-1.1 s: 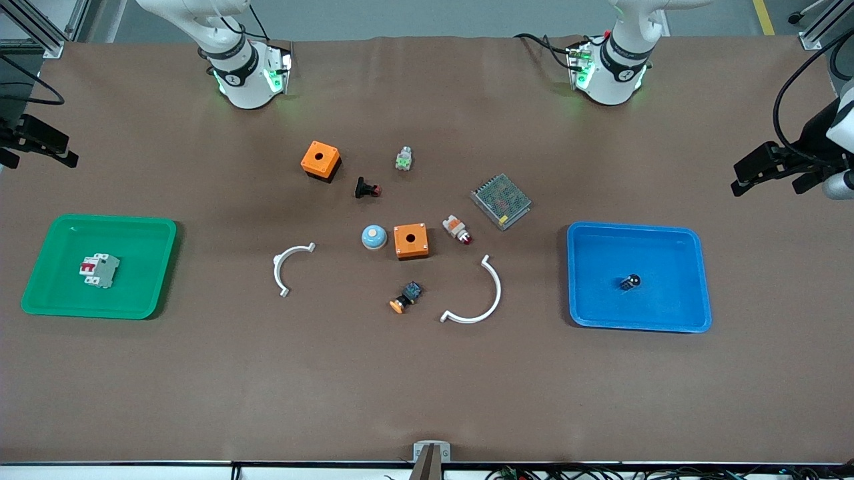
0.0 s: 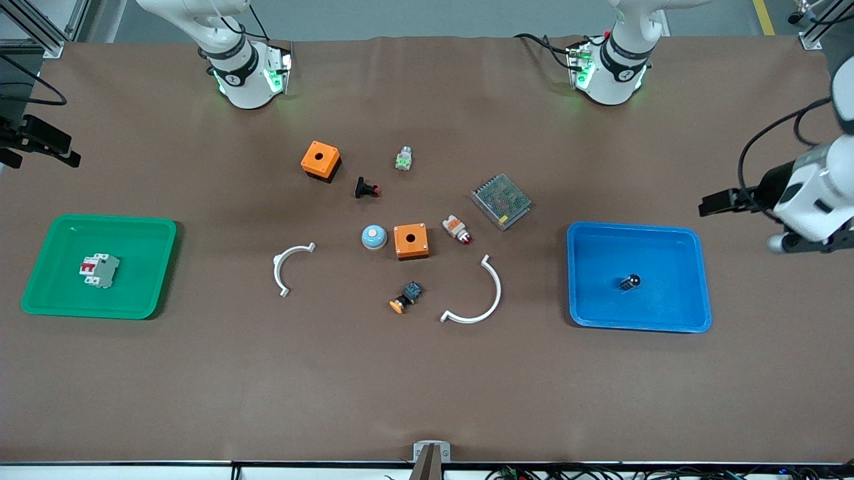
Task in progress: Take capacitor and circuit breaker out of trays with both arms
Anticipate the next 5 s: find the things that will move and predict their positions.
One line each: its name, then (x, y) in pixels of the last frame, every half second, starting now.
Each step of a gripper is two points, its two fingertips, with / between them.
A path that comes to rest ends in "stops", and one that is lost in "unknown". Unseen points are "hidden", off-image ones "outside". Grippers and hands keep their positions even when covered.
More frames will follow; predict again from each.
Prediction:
white and red circuit breaker: (99, 269) (99, 269) (99, 269) (99, 269) (99, 269) (99, 269) (99, 270) (110, 272) (193, 270) (298, 271) (333, 271)
small black capacitor: (630, 281) (630, 281) (630, 281) (630, 281) (630, 281) (630, 281) (629, 281) (627, 280) (622, 279) (582, 273) (503, 266)
robot's left gripper: (702, 212)/(749, 208) (658, 259)/(698, 256) (625, 282)/(662, 281) (617, 284)/(652, 283) (612, 278)/(647, 278) (613, 281)/(646, 280) (615, 284)/(641, 284) (619, 284)/(635, 284) (622, 288)/(636, 288) (584, 273)/(598, 272) (504, 265)/(517, 261)
robot's right gripper: (22, 163)/(76, 162) (24, 162)/(78, 161) (34, 216)/(81, 220) (23, 258)/(62, 261) (46, 271)/(83, 273) (70, 275)/(104, 273) (85, 274)/(104, 272) (91, 280)/(106, 278) (187, 278)/(203, 278) (308, 271)/(323, 274) (331, 273)/(345, 276)

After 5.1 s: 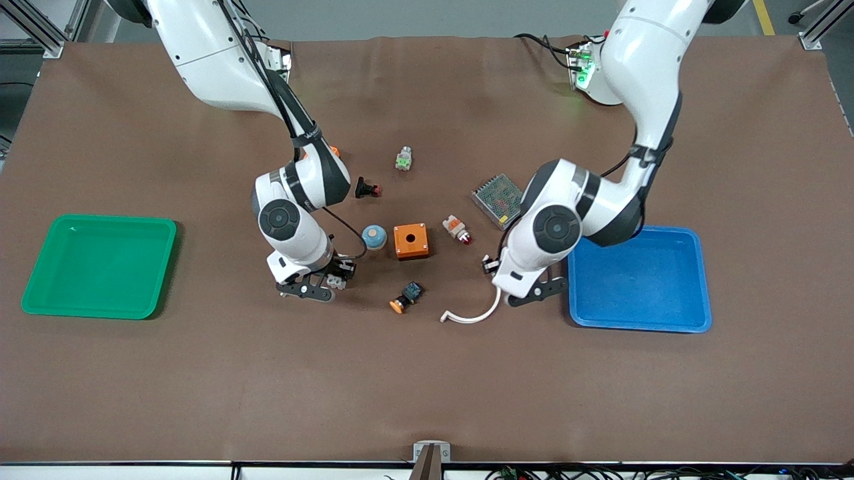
small black capacitor: (491, 265) (475, 275) (462, 283) (465, 283) (472, 281) stops
robot's left gripper: (496, 268)/(509, 264) (471, 277)/(484, 273) (467, 284)/(479, 280) (461, 288)/(480, 282) (492, 287)/(531, 274) (585, 249)/(630, 241) (663, 204)/(710, 201) (708, 174)/(757, 175) (686, 163)/(739, 164) (700, 162)/(754, 161) (703, 167)/(757, 166)
robot's right gripper: (329, 274)/(345, 277) (303, 274)/(338, 282) (207, 268)/(249, 270) (107, 228)/(154, 229) (68, 217)/(116, 218) (60, 213)/(109, 214) (32, 184)/(84, 185) (35, 164)/(87, 165) (28, 160)/(81, 161) stops

